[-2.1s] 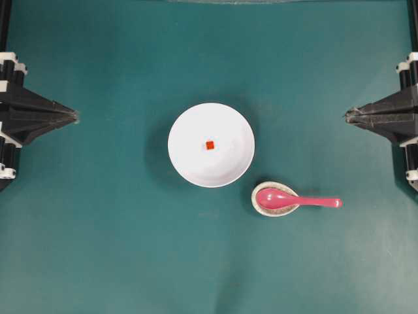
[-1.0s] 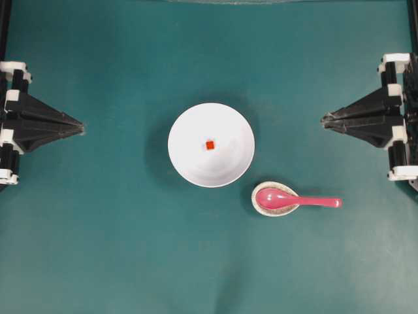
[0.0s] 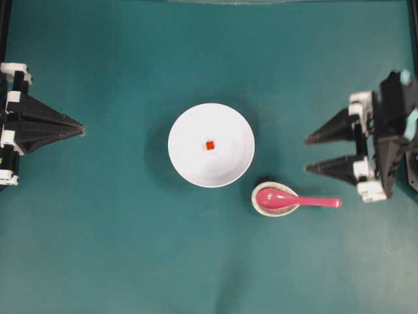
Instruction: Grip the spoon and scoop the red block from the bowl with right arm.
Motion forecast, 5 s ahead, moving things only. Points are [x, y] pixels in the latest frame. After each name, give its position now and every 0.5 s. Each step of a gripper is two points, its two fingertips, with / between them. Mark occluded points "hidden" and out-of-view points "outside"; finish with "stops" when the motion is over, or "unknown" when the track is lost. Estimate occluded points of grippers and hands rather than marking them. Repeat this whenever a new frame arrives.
pink spoon: [295, 200] [295, 200] [295, 200] [295, 200] [295, 200] [295, 200] [295, 200] [296, 201] [298, 195] [292, 169] [277, 137]
robot's right gripper: [310, 174]/[309, 133] [304, 210]/[301, 172] [306, 217]/[305, 180] [309, 217]/[308, 180] [309, 218]/[307, 182] [309, 218]/[307, 182] [309, 212]/[307, 187] [310, 211]/[308, 188] [314, 208]/[311, 184] [308, 180]/[307, 155] [298, 143]/[299, 119]

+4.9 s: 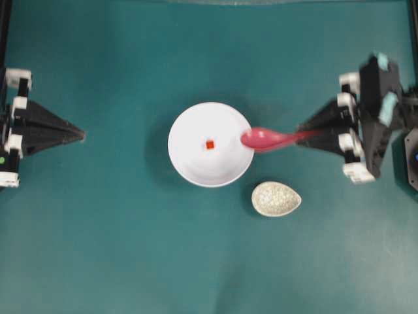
pink spoon: [282, 138] [259, 134] [241, 144] [241, 142] [238, 140] [231, 142] [222, 142] [215, 140] [214, 139] [213, 138] [219, 138]
small red block: [210, 145] [210, 145] [210, 145] [209, 145] [208, 146] [203, 147] [193, 146] [187, 143] [187, 140] [187, 138] [192, 138]
robot's right gripper: [301, 149]/[301, 125] [278, 141]/[278, 117] [253, 151]/[253, 128] [256, 146]/[259, 124] [248, 144]/[251, 122] [242, 145]/[245, 123] [229, 147]/[232, 125] [217, 144]/[220, 122] [215, 143]/[218, 121] [217, 143]/[221, 121] [228, 146]/[231, 123]

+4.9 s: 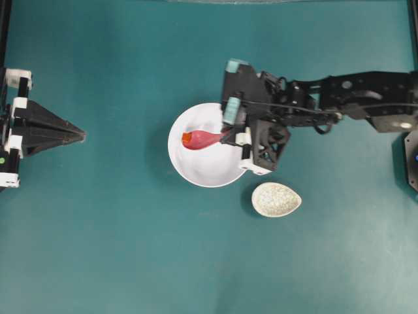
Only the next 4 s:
pink spoon: [214, 137] [233, 140] [238, 139] [235, 140] [232, 136] [234, 131] [236, 135] stops
small red block: [187, 137] [207, 138] [211, 137] [204, 138] [199, 133] [199, 128] [203, 133] stops
robot's right gripper: [223, 146]/[226, 123] [245, 150]/[248, 128] [250, 150]/[253, 128] [247, 153]/[249, 128] [245, 148]/[247, 122] [249, 144]/[250, 117] [252, 148]/[253, 122] stops

